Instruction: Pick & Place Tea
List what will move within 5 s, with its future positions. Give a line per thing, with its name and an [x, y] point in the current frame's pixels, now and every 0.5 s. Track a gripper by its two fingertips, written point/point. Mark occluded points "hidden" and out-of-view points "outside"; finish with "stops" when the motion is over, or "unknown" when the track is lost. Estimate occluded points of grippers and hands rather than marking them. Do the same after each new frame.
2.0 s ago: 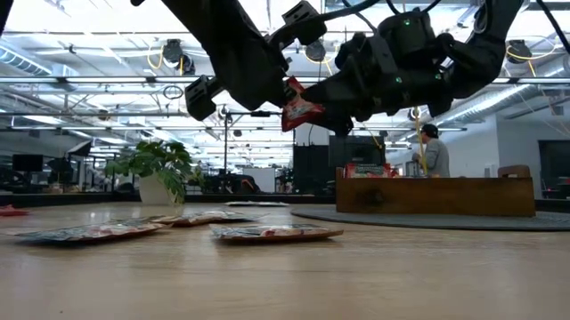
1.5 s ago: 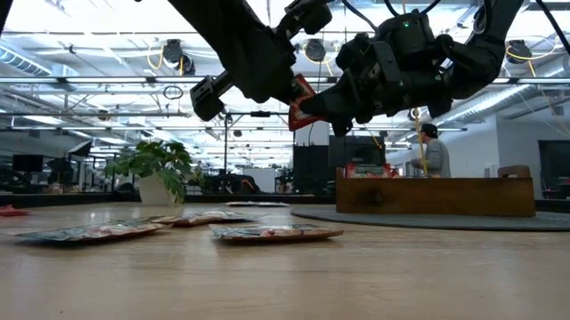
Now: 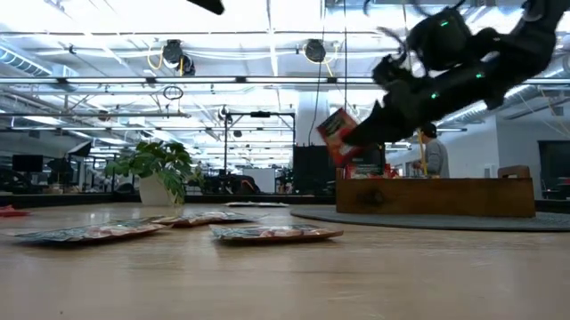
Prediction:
red tea packet: [341, 137] [366, 143] [366, 152] [366, 162] [366, 167] [367, 167] [367, 177] stops
robot's left gripper: [208, 4]/[225, 14] [201, 18]/[216, 26] [200, 23]/[216, 31] [200, 24]/[216, 32] [200, 24]/[216, 32] [200, 24]/[216, 32] [201, 24]/[216, 32] [201, 24]/[216, 31] [201, 24]/[216, 32] [202, 29]/[217, 35] [183, 37]/[194, 40]
robot's right gripper: [342, 139]/[342, 139] [365, 147]/[365, 147] [364, 161]/[365, 162] [359, 150]/[361, 154] [353, 126]/[356, 128] [364, 156]/[364, 156] [380, 175]/[380, 175] [365, 162]/[365, 162] [378, 174]/[378, 174] [365, 144]/[365, 144] [375, 88]/[374, 89]

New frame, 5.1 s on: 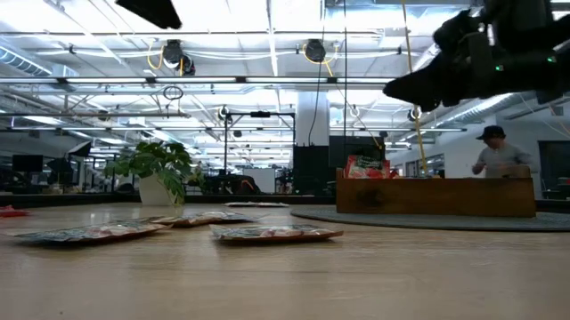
red tea packet: [4, 212] [4, 212] [28, 212] [58, 212] [132, 213] [132, 213] [132, 213] [133, 212] [136, 212] [132, 214] [132, 214]
robot's left gripper: [171, 30]/[182, 30] [56, 102]/[57, 84] outside [26, 219]/[56, 216] [141, 186]/[151, 167] [156, 185]/[139, 185] [161, 173]/[182, 156] [105, 226]/[139, 218] [105, 224]/[131, 223] [138, 205]/[134, 205] [128, 201]/[161, 185]
robot's right gripper: [383, 85]/[381, 88] [417, 41]/[408, 56] [416, 47]/[407, 62] stops

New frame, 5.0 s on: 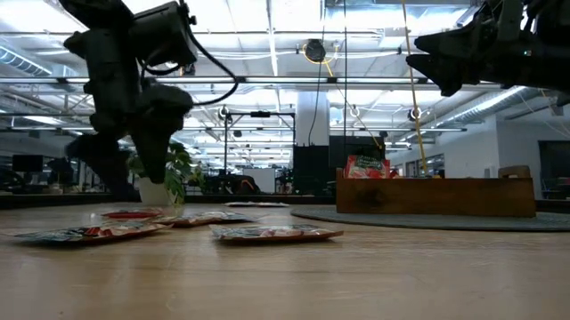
red tea packet: [132, 214] [120, 213] [89, 213] [89, 212] [93, 209] [204, 160] [276, 92] [285, 101] [299, 99] [306, 96] [308, 97]
robot's left gripper: [128, 201]/[161, 185] [107, 226]/[162, 216] [54, 226]/[113, 228] [64, 226]/[108, 227] [96, 226]/[100, 226] [209, 162]/[209, 162] [279, 97]/[279, 97] [290, 107]/[291, 107] [306, 100]/[306, 100] [306, 96]/[306, 97] [312, 96]/[312, 97]
robot's right gripper: [415, 50]/[407, 65] [415, 49]/[407, 64] [415, 49]/[407, 64] [415, 50]/[406, 66] [415, 51]/[406, 67] [413, 56]/[405, 71] [396, 64]/[389, 80] [339, 70]/[342, 82] [317, 79]/[321, 91] [314, 75]/[315, 86] [315, 87]/[315, 87]

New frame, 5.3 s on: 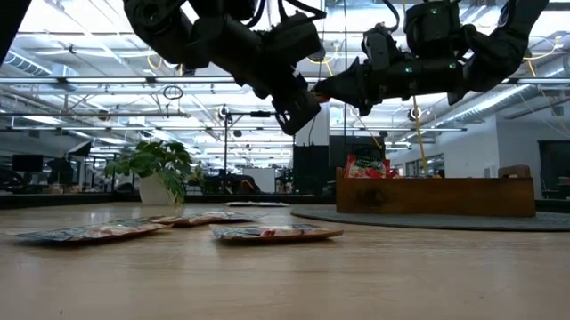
red tea packet: [309, 98] [323, 89] [338, 81] [376, 127] [385, 165] [382, 163] [379, 162] [376, 162] [373, 163] [371, 163] [370, 166]
robot's left gripper: [307, 92]/[309, 96] [266, 61]/[290, 75] [229, 20]/[264, 42] [200, 25]/[236, 33] stops
robot's right gripper: [315, 89]/[315, 89] [317, 88]/[317, 88] [347, 85]/[347, 85] [390, 124]/[390, 124] [402, 167]/[402, 167] [393, 160]/[393, 160] [392, 159]/[390, 159] [389, 155]/[384, 154] [375, 120]/[373, 121] [404, 161]/[404, 161] [376, 171]/[376, 171]

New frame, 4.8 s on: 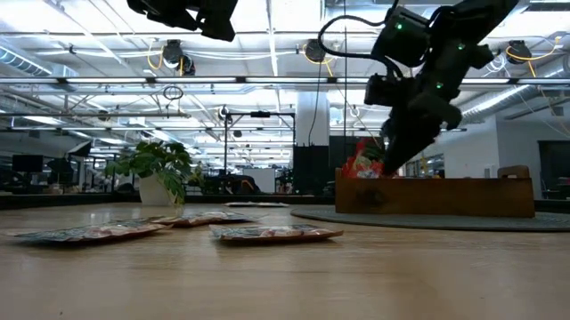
robot's left gripper: [201, 27]/[235, 37] [201, 27]/[235, 36] [201, 27]/[235, 36] [201, 27]/[235, 36] [197, 29]/[231, 42] [198, 33]/[233, 41] [202, 34]/[236, 44] [181, 83]/[190, 57] outside/[36, 139] outside outside
robot's right gripper: [382, 173]/[382, 173] [377, 162]/[377, 162] [374, 174]/[374, 174] [371, 161]/[371, 161] [381, 97]/[381, 97] [406, 83]/[406, 83] [416, 78]/[416, 78] stops

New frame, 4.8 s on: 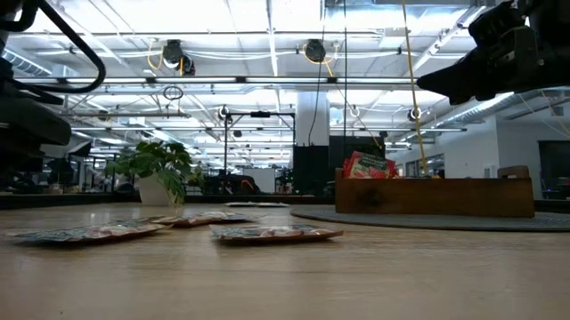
orange tea packet: hidden hidden [4, 220] [1, 220] [23, 208] [172, 131] [267, 77] [282, 114] [286, 111] [290, 109] [291, 108]
robot's left gripper: outside outside outside outside [4, 226]/[6, 226] [169, 140]/[169, 140] [268, 87]/[267, 87] [282, 117]/[282, 118] [284, 114]/[284, 115] [288, 112]/[288, 113] [289, 113]/[289, 113]
robot's right gripper: [416, 80]/[416, 80] [417, 83]/[417, 83] [417, 85]/[417, 85] [417, 85]/[417, 85] [417, 85]/[417, 85] [416, 82]/[416, 82] [407, 74]/[407, 74] [342, 86]/[341, 89] [296, 95]/[292, 105] [292, 91]/[287, 102] [290, 91]/[289, 93]

